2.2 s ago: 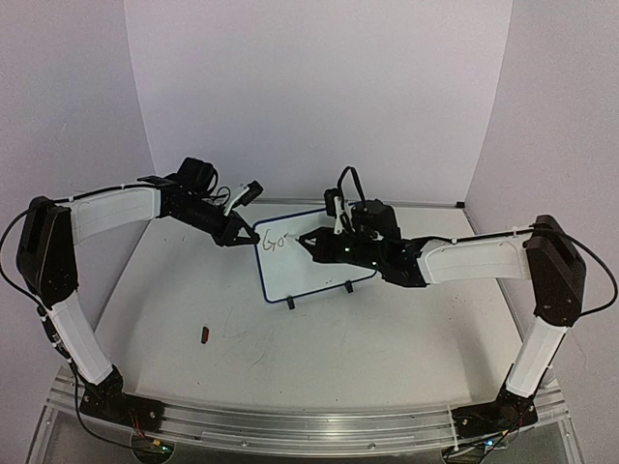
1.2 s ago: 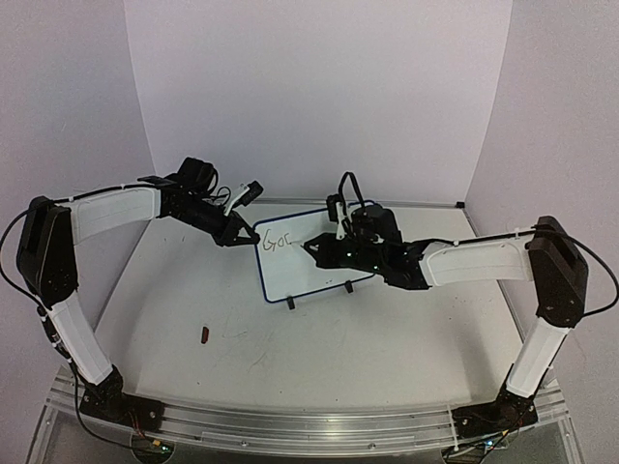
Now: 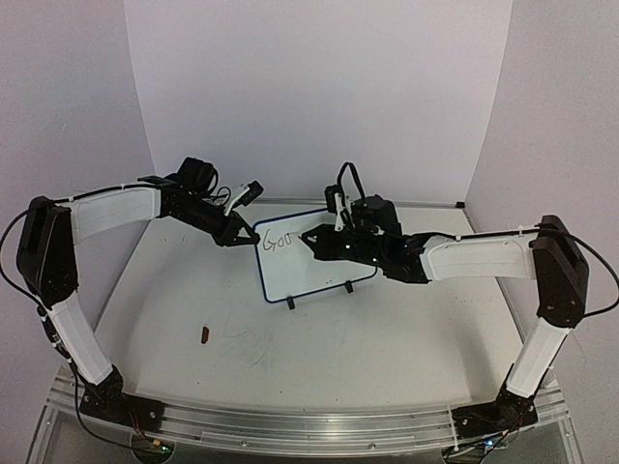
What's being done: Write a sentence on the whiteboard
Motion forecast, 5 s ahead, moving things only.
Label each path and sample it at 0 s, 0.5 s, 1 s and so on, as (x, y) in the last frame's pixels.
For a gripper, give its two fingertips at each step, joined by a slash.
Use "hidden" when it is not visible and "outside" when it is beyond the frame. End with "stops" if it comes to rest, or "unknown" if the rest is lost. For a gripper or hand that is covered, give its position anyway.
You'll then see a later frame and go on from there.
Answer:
white marker pen: (301, 237) (313, 239) (315, 242) (312, 237) (309, 237) (309, 239) (309, 242) (309, 241) (310, 238) (310, 233) (310, 226)
right gripper: (301, 238)/(302, 234) (313, 241)/(314, 236) (315, 244)/(316, 239) (312, 238)/(313, 235) (309, 238)/(310, 234) (309, 240)/(309, 236) (309, 244)/(309, 239) (309, 243)/(310, 238) (310, 240)/(311, 236) (310, 235)/(311, 231) (310, 228)/(311, 223)

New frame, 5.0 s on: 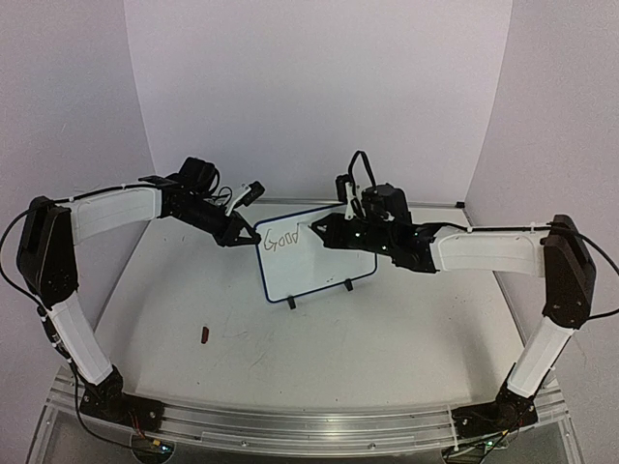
white marker pen: (310, 226) (313, 234) (313, 238) (315, 243) (325, 241) (345, 232) (355, 233) (345, 231) (332, 234) (331, 234) (335, 230)
right gripper: (310, 228)/(311, 223) (313, 236)/(314, 232) (313, 239)/(314, 235) (315, 245)/(316, 240) (324, 242)/(325, 238) (345, 234)/(346, 229) (355, 235)/(356, 230) (344, 232)/(345, 228) (331, 235)/(332, 231) (330, 235)/(331, 231) (335, 232)/(336, 228)

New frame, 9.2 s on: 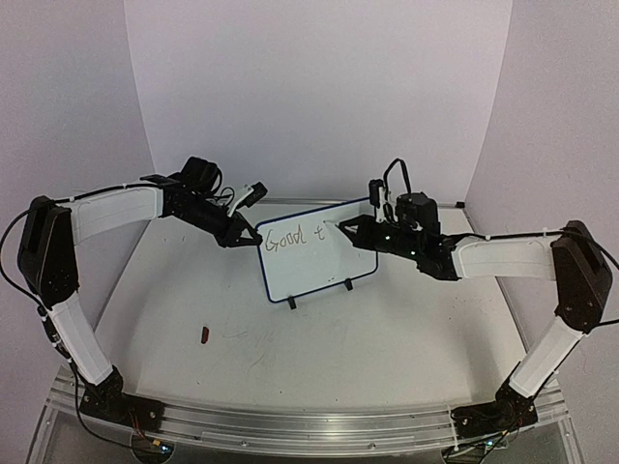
white marker pen: (339, 225) (339, 228) (339, 230) (340, 231) (343, 229) (346, 235) (347, 238) (353, 235) stops
right gripper: (338, 227)/(339, 223) (338, 230)/(340, 226) (338, 232)/(340, 228) (340, 233)/(341, 229) (342, 231)/(344, 226) (345, 237)/(346, 233) (346, 240)/(348, 235) (352, 237)/(354, 232) (353, 235)/(355, 230) (349, 232)/(351, 228) (349, 234)/(350, 230)

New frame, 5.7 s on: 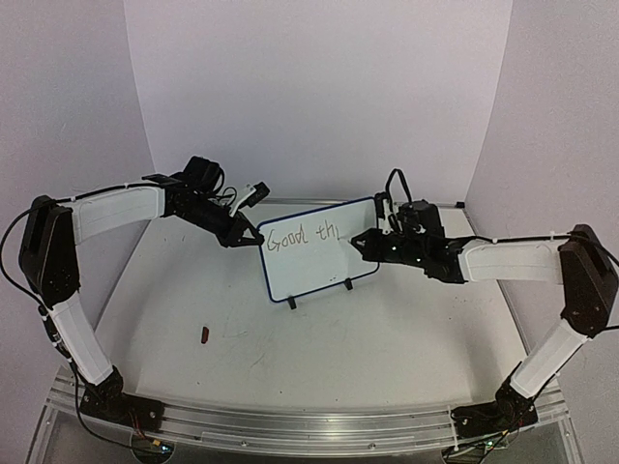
white marker pen: (351, 241) (350, 235) (349, 229) (348, 227) (356, 229) stops
right gripper: (350, 243)/(352, 238) (349, 237)/(351, 232) (348, 231)/(350, 226) (347, 229)/(349, 224) (355, 231)/(357, 227) stops

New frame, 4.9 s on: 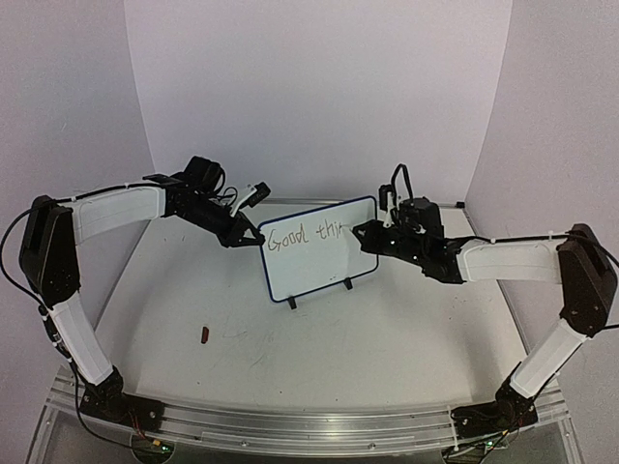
white marker pen: (353, 230) (355, 226) (356, 229) (359, 236) (365, 234) (369, 234) (368, 229) stops
right gripper: (352, 232)/(353, 227) (354, 228)/(355, 224) (355, 231)/(356, 226) (358, 238)/(359, 233) (364, 236)/(366, 231) (369, 236)/(370, 231) (367, 231)/(369, 227) stops

